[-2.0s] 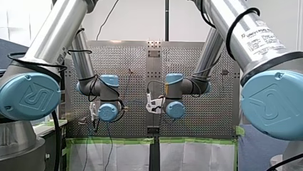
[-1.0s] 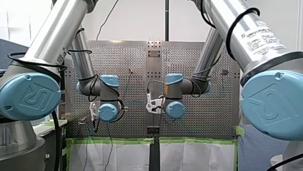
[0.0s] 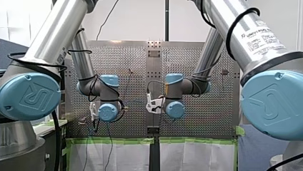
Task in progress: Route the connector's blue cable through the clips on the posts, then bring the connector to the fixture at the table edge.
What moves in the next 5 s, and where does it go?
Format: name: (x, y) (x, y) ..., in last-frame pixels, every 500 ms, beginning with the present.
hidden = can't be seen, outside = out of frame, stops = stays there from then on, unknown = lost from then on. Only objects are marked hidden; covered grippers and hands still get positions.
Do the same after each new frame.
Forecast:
robot's right gripper: (162, 101) (162, 101) (162, 101) (162, 101) (162, 101) (162, 101) (162, 101) (163, 112) (163, 112) (163, 112) (160, 103)

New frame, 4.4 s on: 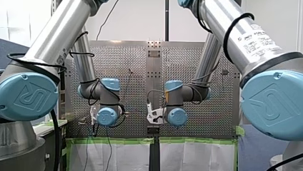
blue cable with connector: (107, 135) (109, 131) (110, 128) (112, 123) (112, 120) (111, 118) (112, 117) stops
robot's left gripper: (121, 109) (120, 109) (117, 100) (118, 86) (116, 83) (117, 78) (118, 73) (119, 73) (118, 72) (118, 75) (118, 72)
robot's right gripper: (163, 112) (161, 107) (161, 91) (162, 83) (163, 80) (162, 75) (164, 72) (166, 72) (167, 71) (167, 71) (170, 71)

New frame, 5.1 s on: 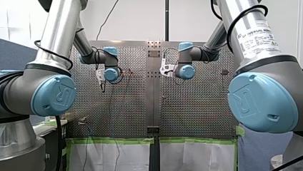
blue cable with connector: (110, 115) (111, 115) (111, 115) (112, 115) (113, 115) (116, 116) (120, 116) stops
robot's left gripper: (118, 71) (117, 71) (119, 71) (118, 73) (120, 75) (123, 74) (126, 76) (126, 72) stops

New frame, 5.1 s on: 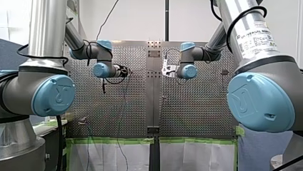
robot's left gripper: (127, 72) (131, 68) (140, 68) (147, 72) (143, 71) (139, 70) (141, 74) (140, 75) (137, 73) stops

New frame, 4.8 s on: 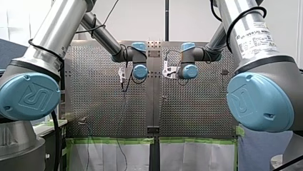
robot's left gripper: (139, 72) (138, 72) (140, 72) (144, 76) (148, 83) (148, 90) (149, 95) (150, 99) (151, 100) (153, 99) (154, 98)
robot's right gripper: (173, 74) (173, 74) (173, 75) (179, 82) (180, 85) (183, 89) (184, 92) (184, 100) (186, 100) (190, 101) (192, 100)

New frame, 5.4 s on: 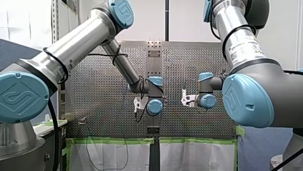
robot's left gripper: (155, 102) (156, 100) (156, 98) (155, 99) (154, 97) (152, 97) (151, 96) (156, 98) (158, 98) (160, 99) (162, 99)
robot's right gripper: (193, 100) (195, 99) (194, 98) (194, 97) (196, 96) stops

